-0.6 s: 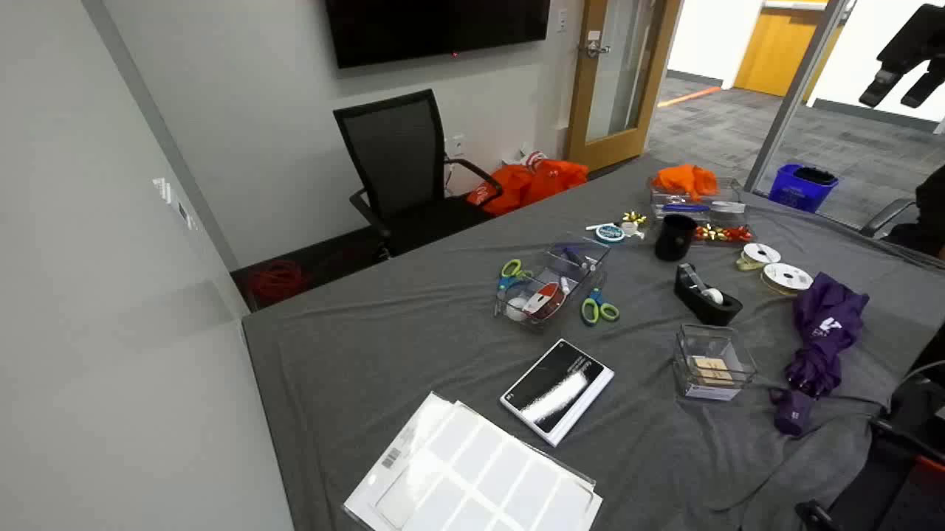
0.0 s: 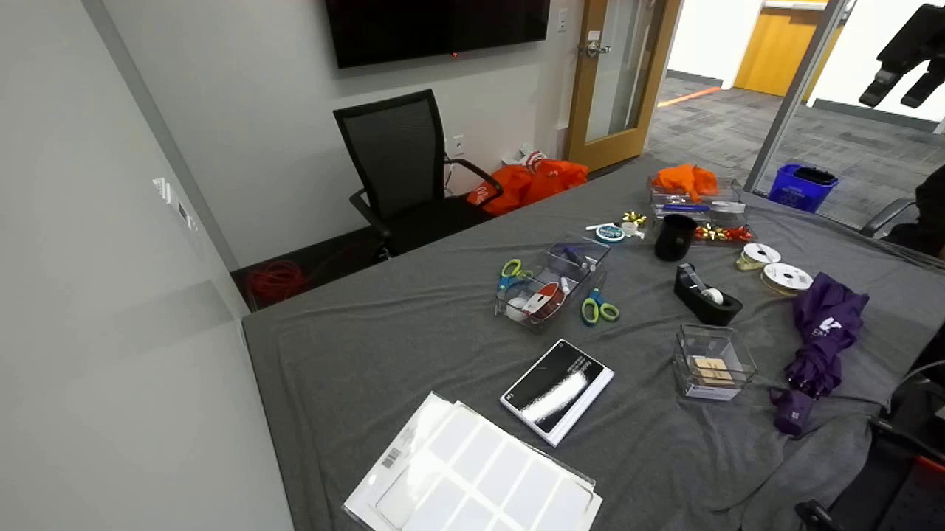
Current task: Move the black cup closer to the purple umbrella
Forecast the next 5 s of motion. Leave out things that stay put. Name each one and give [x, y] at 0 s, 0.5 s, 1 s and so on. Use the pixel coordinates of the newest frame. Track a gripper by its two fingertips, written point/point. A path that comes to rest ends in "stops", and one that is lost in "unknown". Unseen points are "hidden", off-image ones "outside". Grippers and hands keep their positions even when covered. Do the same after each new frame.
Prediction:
gripper: [907, 101]/[870, 101] [907, 101]/[870, 101] [907, 101]/[870, 101] [896, 100]/[858, 100] [798, 134]/[753, 128] [774, 143]/[728, 136] [763, 166]/[715, 165] [723, 203]/[680, 202] [705, 221]/[666, 218] [702, 225]/[665, 224] [702, 237]/[666, 236]

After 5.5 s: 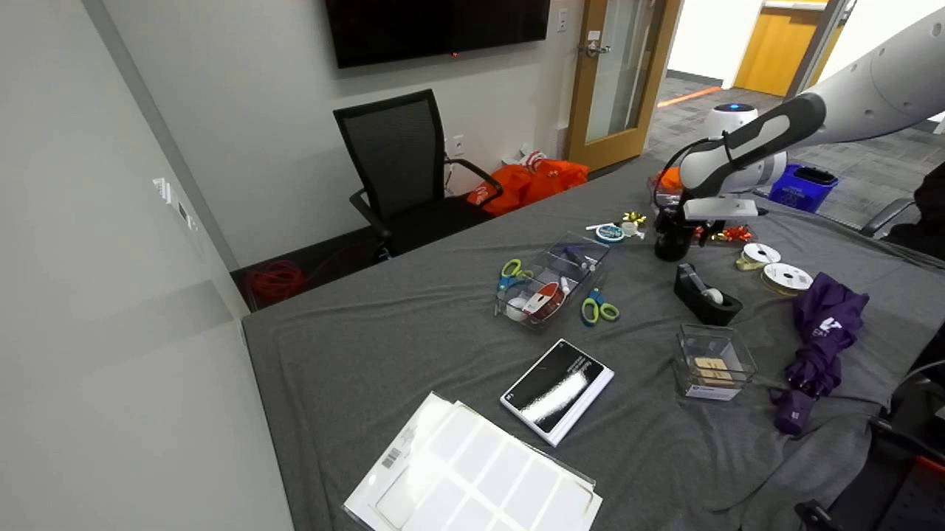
black cup: [675, 237] [675, 237] [675, 237] [675, 237] [675, 237] [675, 237] [672, 235] [672, 226] [691, 228] [724, 242] [744, 257]
gripper: [700, 244]/[664, 244] [697, 248]/[662, 248] [696, 248]/[661, 248] [696, 251]/[661, 251] [691, 259]/[658, 258] [681, 264]/[666, 263] [677, 263]/[670, 263] [676, 250]/[669, 250] [695, 251]/[688, 250] [740, 267]/[732, 267] [763, 287]/[755, 288]

